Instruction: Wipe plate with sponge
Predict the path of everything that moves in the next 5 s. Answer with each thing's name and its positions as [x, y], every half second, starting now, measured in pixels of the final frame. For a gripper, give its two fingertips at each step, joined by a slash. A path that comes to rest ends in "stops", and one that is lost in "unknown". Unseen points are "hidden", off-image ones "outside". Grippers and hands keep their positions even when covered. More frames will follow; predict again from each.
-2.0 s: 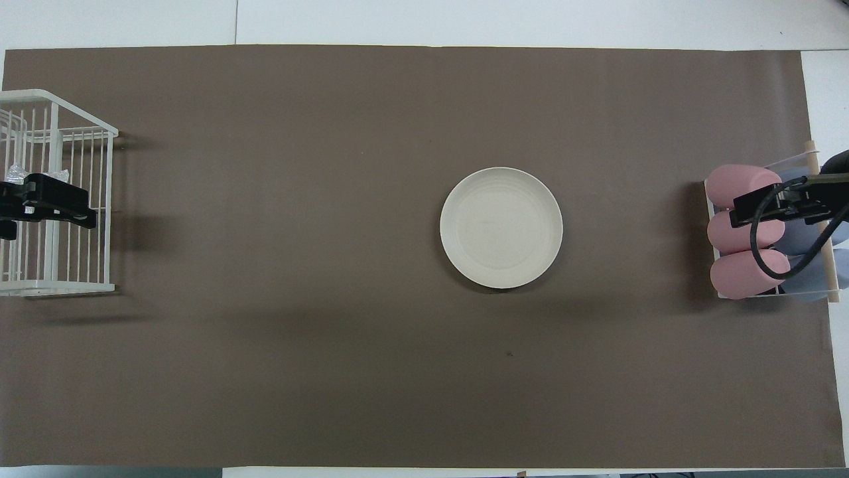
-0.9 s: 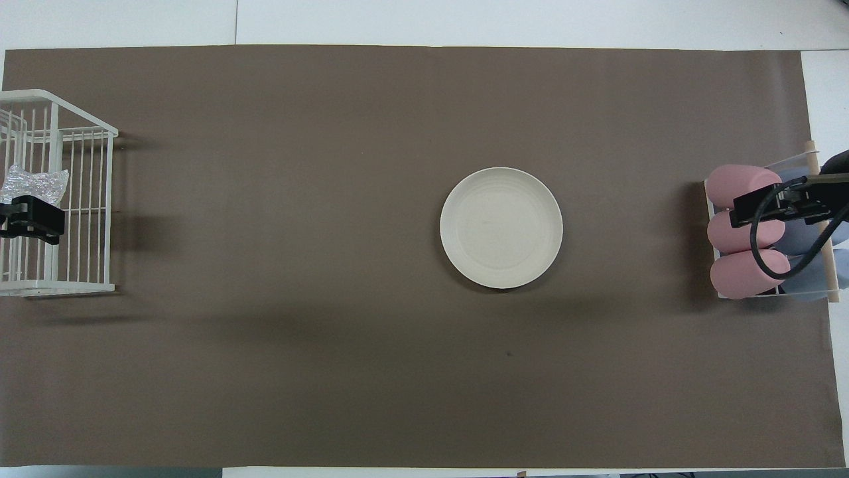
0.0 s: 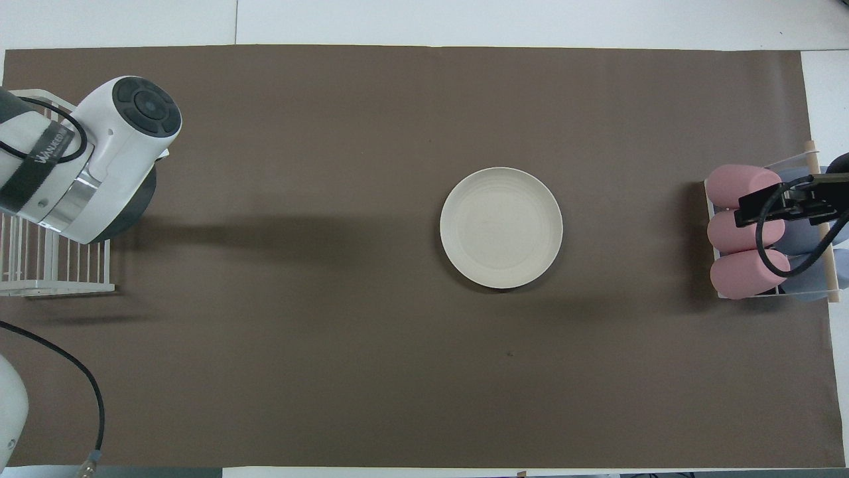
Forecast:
silver mesh sponge: hidden hidden hidden hidden hidden [93, 241] [162, 239] [250, 267] [326, 300] [358, 308] [356, 308]
robot's left gripper: [78, 197]/[8, 173] [74, 199]/[6, 173] [57, 197]/[12, 184] [34, 194]/[32, 193] [22, 201]/[19, 201] [85, 227]/[82, 228] [136, 226]/[134, 228] [223, 265]/[223, 267] [299, 300]/[299, 301] [329, 307]/[330, 308] [330, 305]/[330, 306]
robot's right gripper: [810, 215]/[740, 217] [810, 220]/[739, 198] [794, 235]/[731, 195] [734, 267]/[688, 207] [699, 276]/[657, 215] [631, 286]/[606, 218] [609, 297]/[582, 228] [571, 304]/[553, 232] [501, 301]/[499, 227] [411, 336]/[414, 263] [385, 349]/[385, 279]

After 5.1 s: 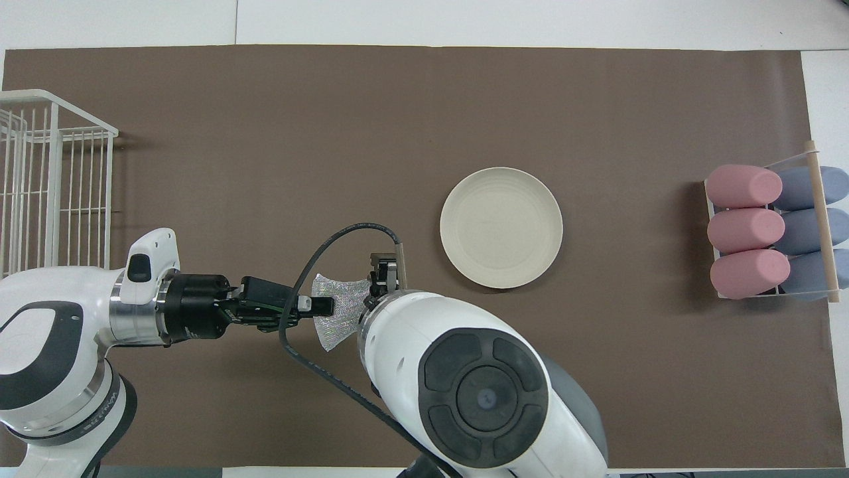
silver mesh sponge: [356, 308] [356, 308] [354, 311] [357, 312] [415, 281] [492, 247] [487, 261] [507, 253] [524, 245] [482, 243] [488, 229]
robot's left gripper: [330, 306]/[330, 306] [330, 306]/[330, 307] [332, 307]/[332, 308] [332, 306]/[333, 314] [314, 303]/[309, 327] [266, 293]/[248, 316] [238, 288]/[208, 307] [227, 296]/[189, 313] [233, 294]/[191, 313] [226, 286]/[181, 304] [228, 285]/[182, 302]
robot's right gripper: [379, 349]/[378, 280] [380, 343]/[379, 284] [378, 317]/[378, 307] [378, 315]/[378, 309] [437, 277]/[436, 272] [508, 237]/[507, 233] [501, 251]/[500, 247] [534, 234]/[532, 231] [536, 235]/[534, 232] [501, 233]/[500, 230] [501, 216]/[500, 212]

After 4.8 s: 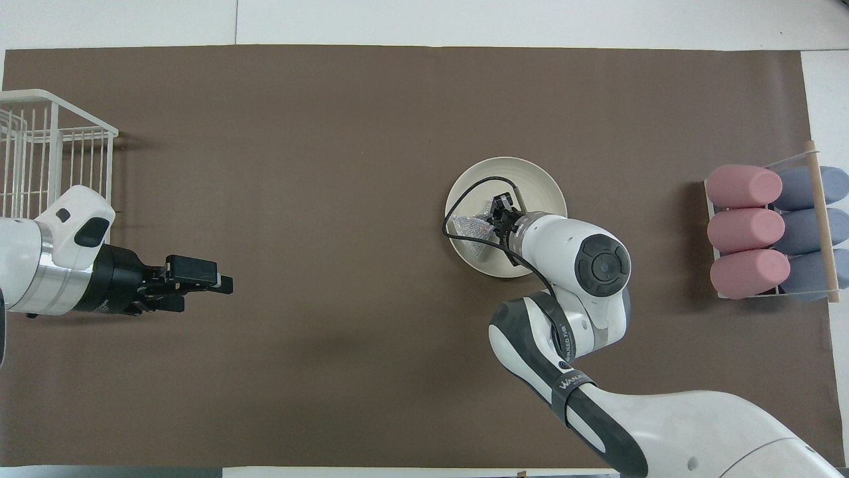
silver mesh sponge: [476, 235] [511, 218] [489, 244] [504, 252] [480, 286] [448, 294] [417, 301] [419, 298] [420, 296] [426, 295] [428, 284]
robot's left gripper: [227, 285]/[182, 303] [211, 272]/[164, 290] [192, 256]/[146, 277] [197, 255]/[151, 275] [255, 262]/[210, 281] [317, 269]/[288, 298] [371, 274]/[350, 309] [401, 269]/[383, 304] [404, 274]/[394, 294] [409, 285]/[408, 286] [403, 278]/[403, 280]
robot's right gripper: [494, 224]/[492, 220] [527, 205]/[525, 201] [502, 232]/[500, 228] [524, 245]/[522, 240] [497, 282]/[495, 277] [444, 318]/[443, 312] [442, 297]/[441, 291] [445, 291]/[444, 285] [447, 289]/[446, 283] [452, 286]/[451, 277] [490, 289]/[471, 233]

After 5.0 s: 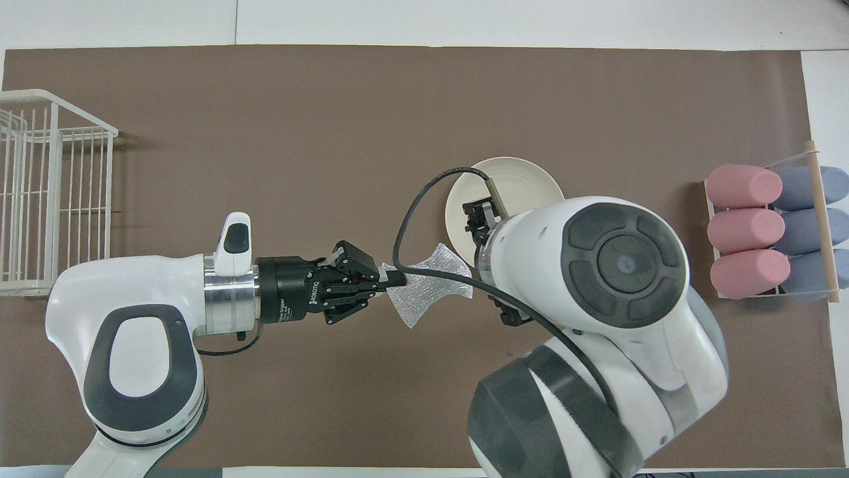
silver mesh sponge: [428, 283] [359, 261] [284, 273] [241, 293] [194, 309] [128, 304] [57, 284] hidden hidden hidden hidden
robot's left gripper: [402, 276]/[401, 278] [336, 253]/[335, 254] [255, 264]/[255, 266] [213, 280]/[213, 282] [177, 302]/[176, 304] [118, 292]/[115, 292] [14, 250]/[10, 250] outside outside [30, 182]/[27, 182] [43, 190]/[31, 190]
robot's right gripper: [495, 288]/[475, 229] [622, 259]/[575, 209] [730, 244]/[664, 219] [792, 210]/[722, 206] [817, 195]/[745, 199] [817, 214]/[744, 216] [827, 216]/[755, 217] [821, 215]/[749, 217] stops

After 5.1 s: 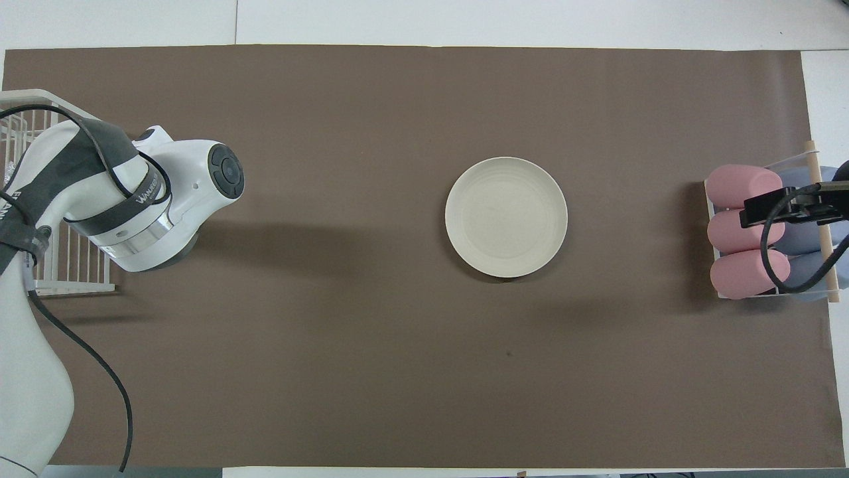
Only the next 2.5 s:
robot's left gripper: [49, 190]/[25, 189] [74, 190]/[9, 188] [87, 177]/[7, 184] [98, 198]/[21, 224] [132, 220]/[60, 240] [156, 225]/[88, 243]
robot's right gripper: [818, 214]/[746, 218] [818, 214]/[746, 218] [818, 214]/[746, 218] [815, 224]/[743, 228] [791, 222]/[719, 230] [796, 222]/[724, 229]

